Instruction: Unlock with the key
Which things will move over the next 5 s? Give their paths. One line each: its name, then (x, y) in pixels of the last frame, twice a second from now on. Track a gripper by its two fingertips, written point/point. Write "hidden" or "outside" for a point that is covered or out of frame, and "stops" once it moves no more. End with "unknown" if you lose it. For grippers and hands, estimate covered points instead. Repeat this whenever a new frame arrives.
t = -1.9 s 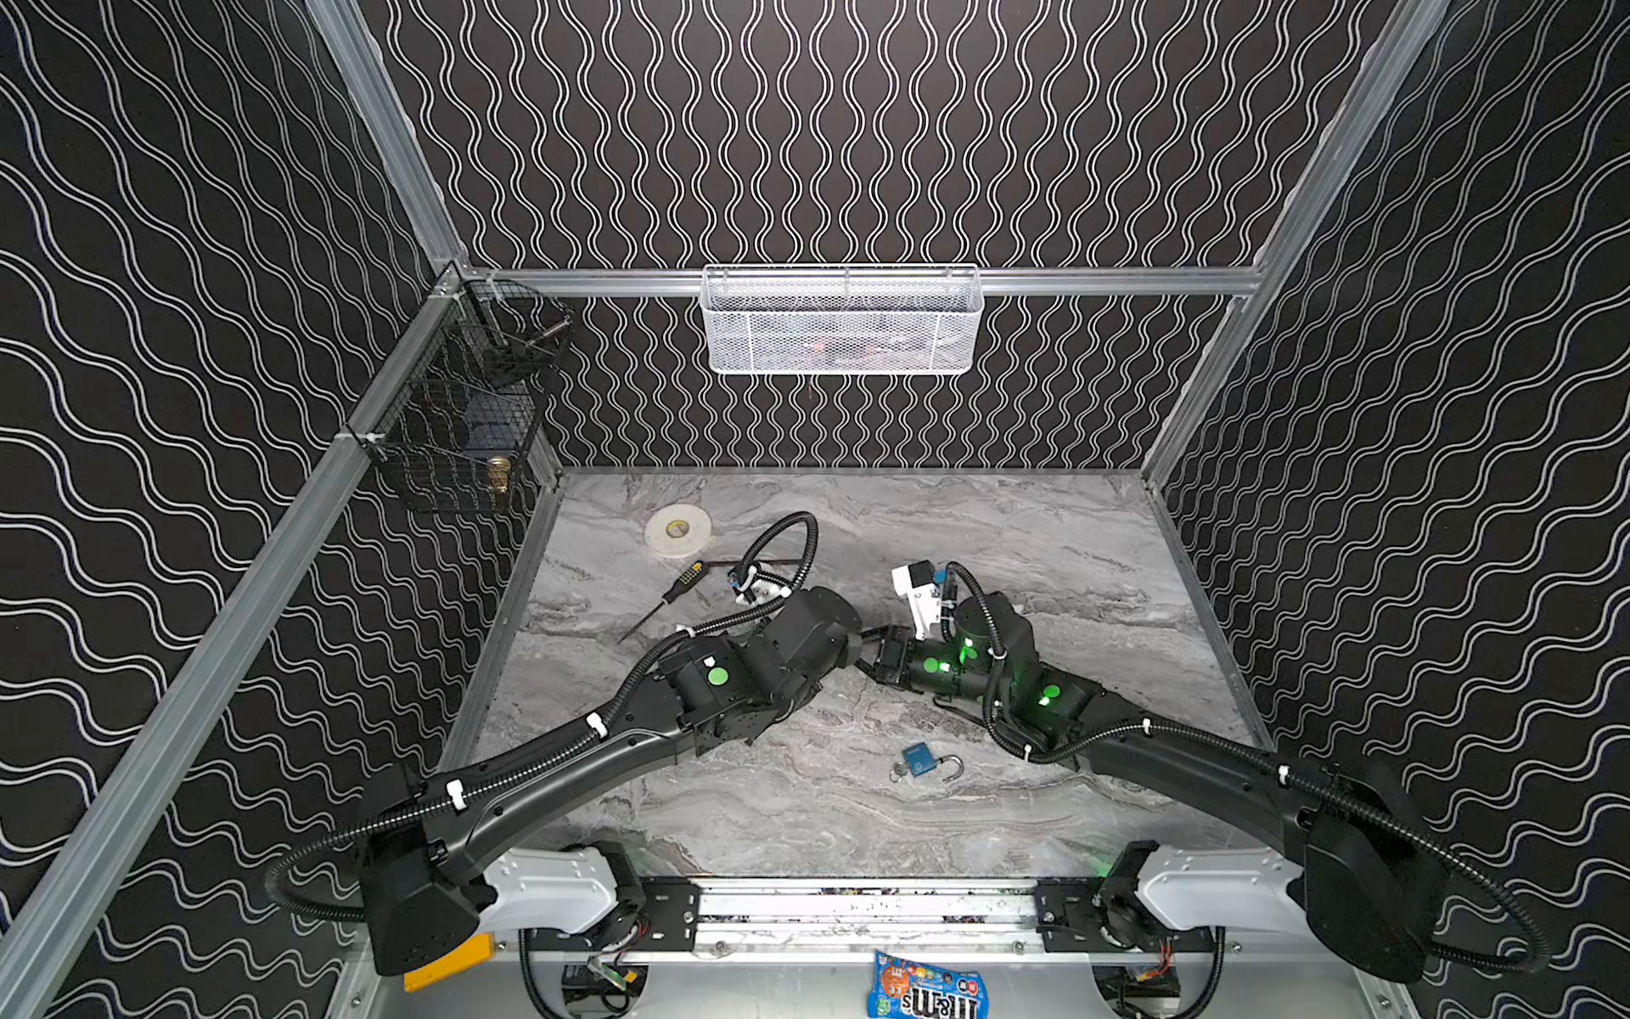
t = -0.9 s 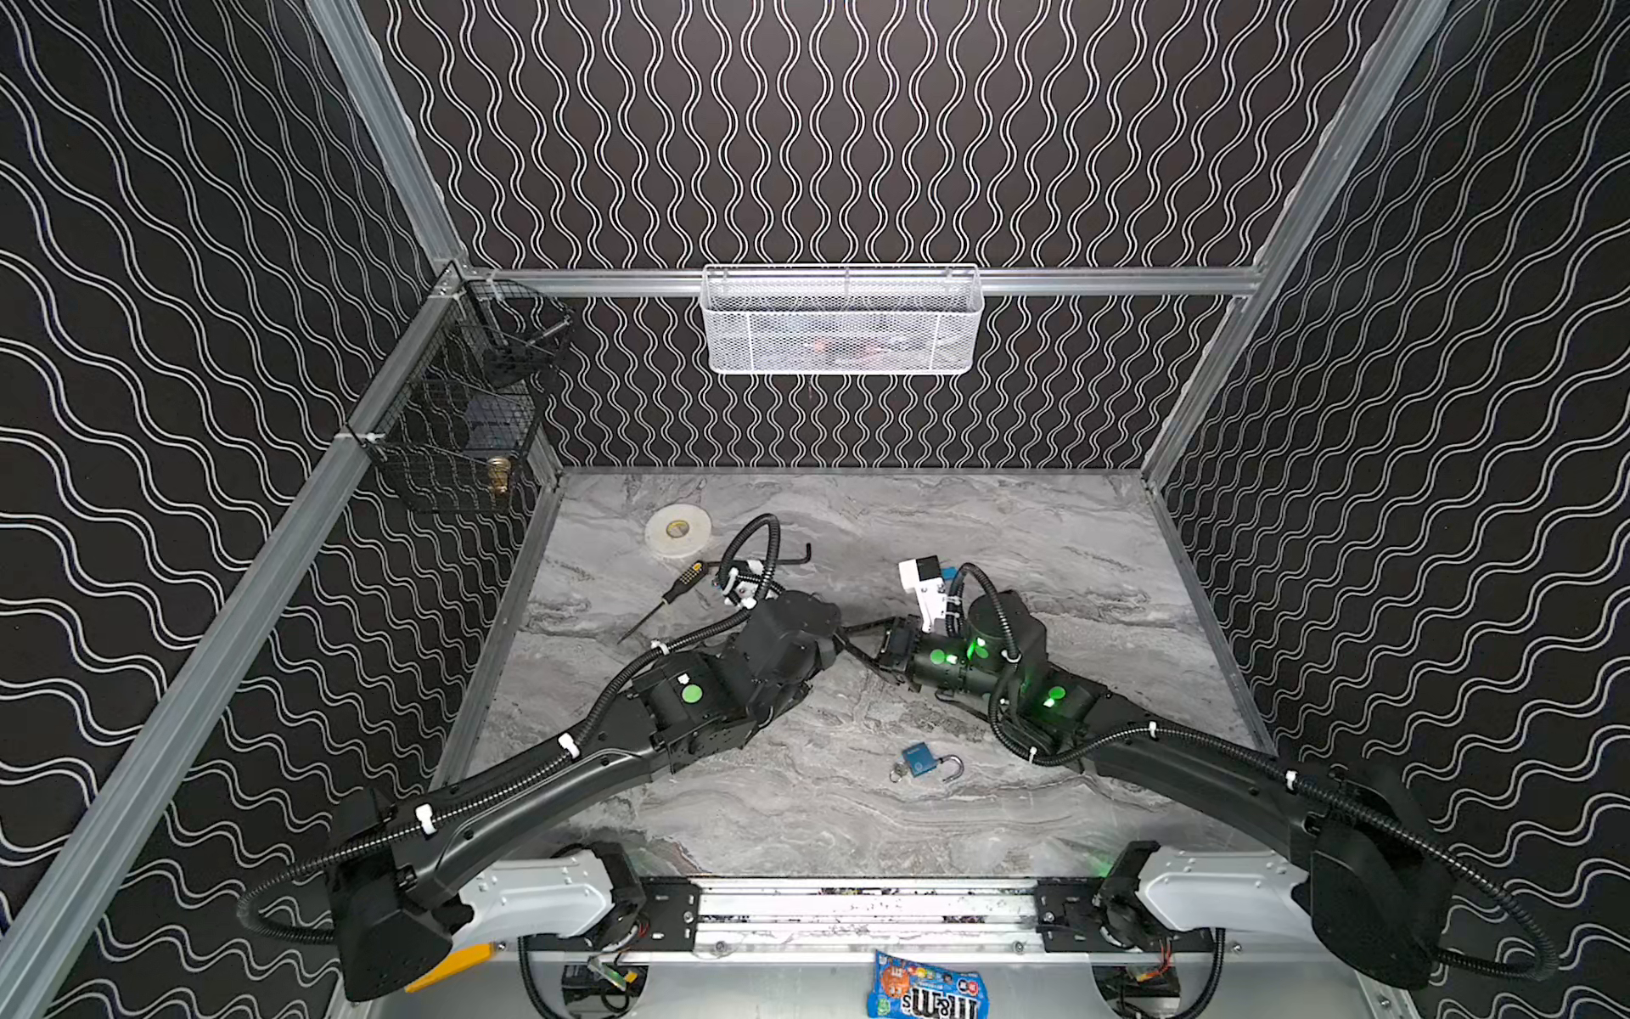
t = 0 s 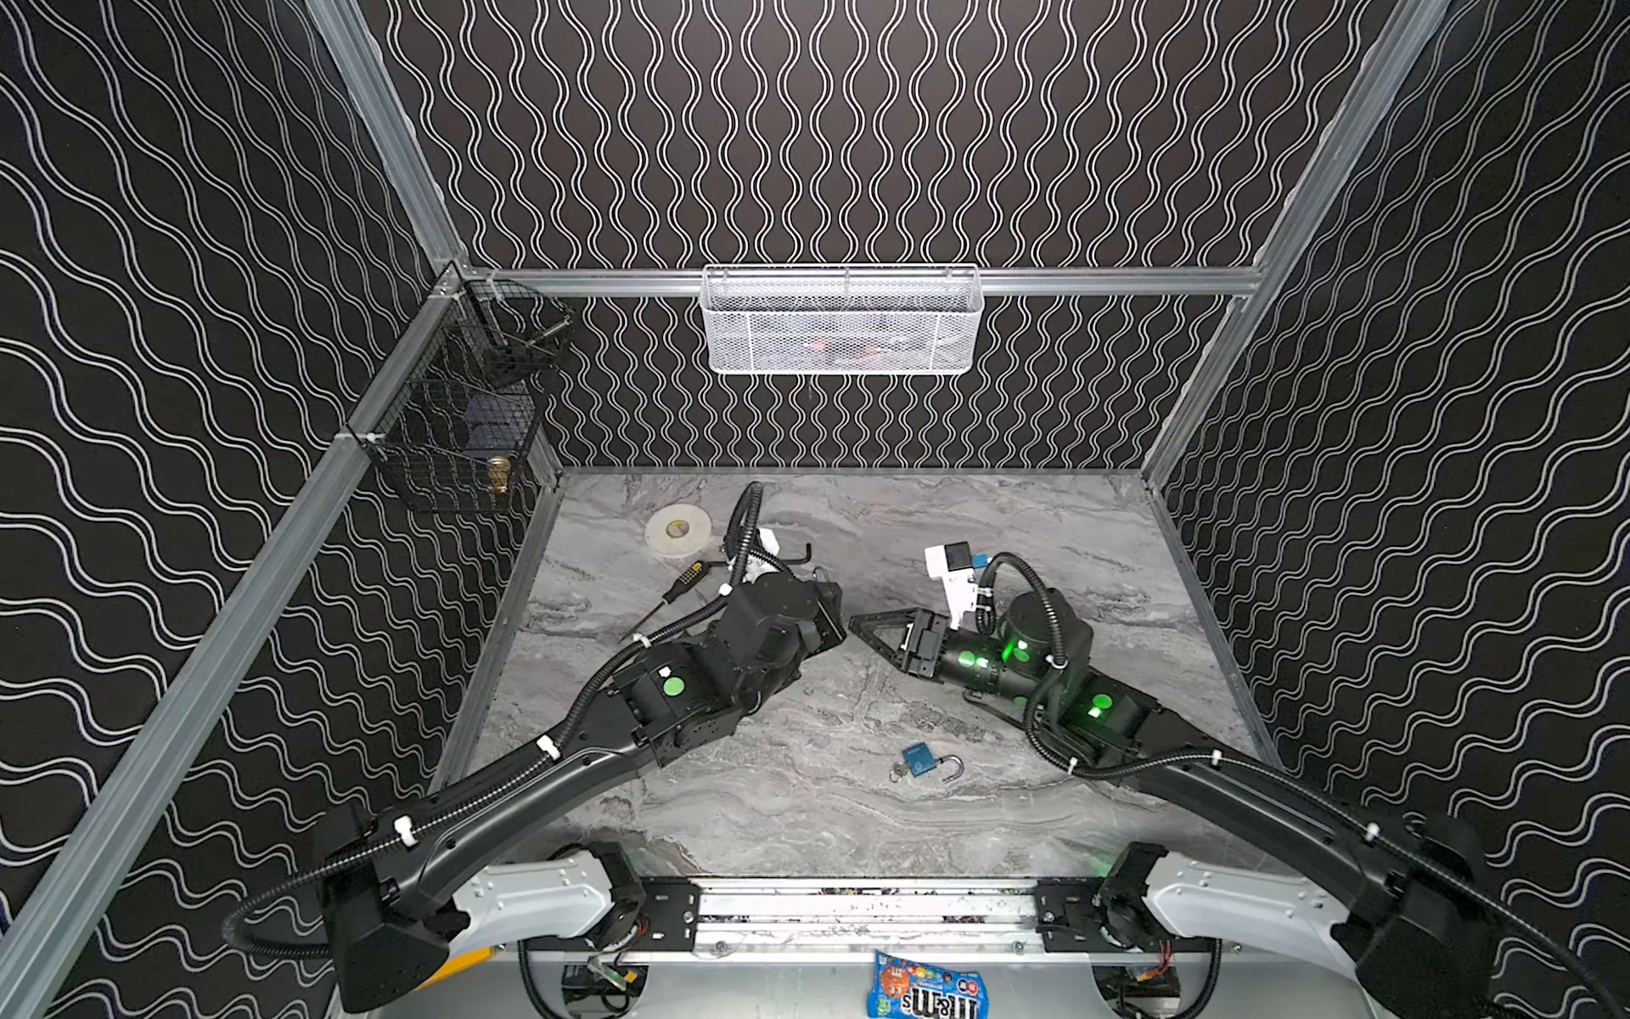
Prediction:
robot's left gripper: (822, 595)/(838, 588) (811, 627)/(827, 635) (825, 628)/(840, 639) (823, 631)/(838, 643) (821, 630)/(837, 642) (822, 629)/(837, 640) (809, 654)/(825, 661) (786, 731)/(803, 733) (778, 760)/(794, 761) (778, 756)/(798, 757) (771, 752)/(806, 753)
robot's right gripper: (852, 622)/(862, 624) (866, 599)/(892, 596) (838, 613)/(871, 605) (833, 610)/(871, 599) (842, 614)/(882, 601) (855, 620)/(897, 606) (872, 628)/(914, 617) (876, 677)/(914, 674) stops

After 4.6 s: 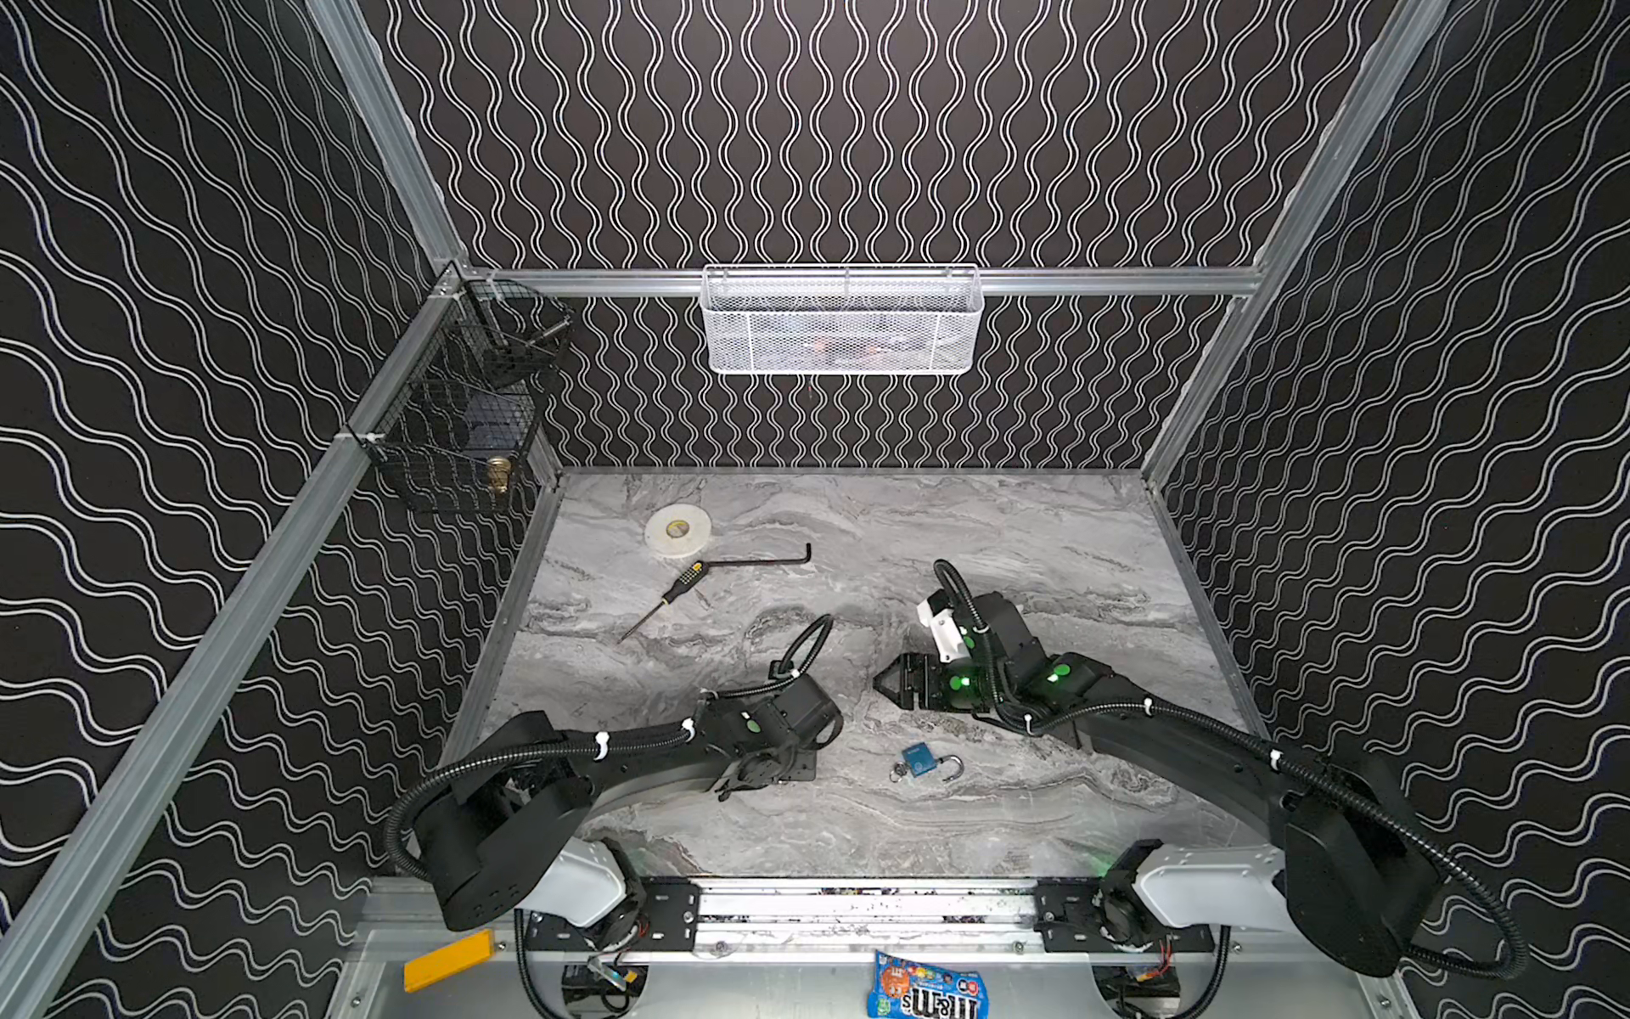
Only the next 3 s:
robot's left gripper: (777, 755)/(801, 756) (770, 752)/(808, 752) (765, 739)/(827, 734) (750, 720)/(810, 704) (623, 645)/(687, 615) (602, 642)/(666, 632) (619, 610)/(682, 609)
robot's right gripper: (875, 680)/(913, 680) (876, 677)/(914, 677) (880, 675)/(917, 676) (899, 655)/(936, 660) (1034, 574)/(1090, 601) (1094, 613)/(1156, 640) (1073, 600)/(1136, 613)

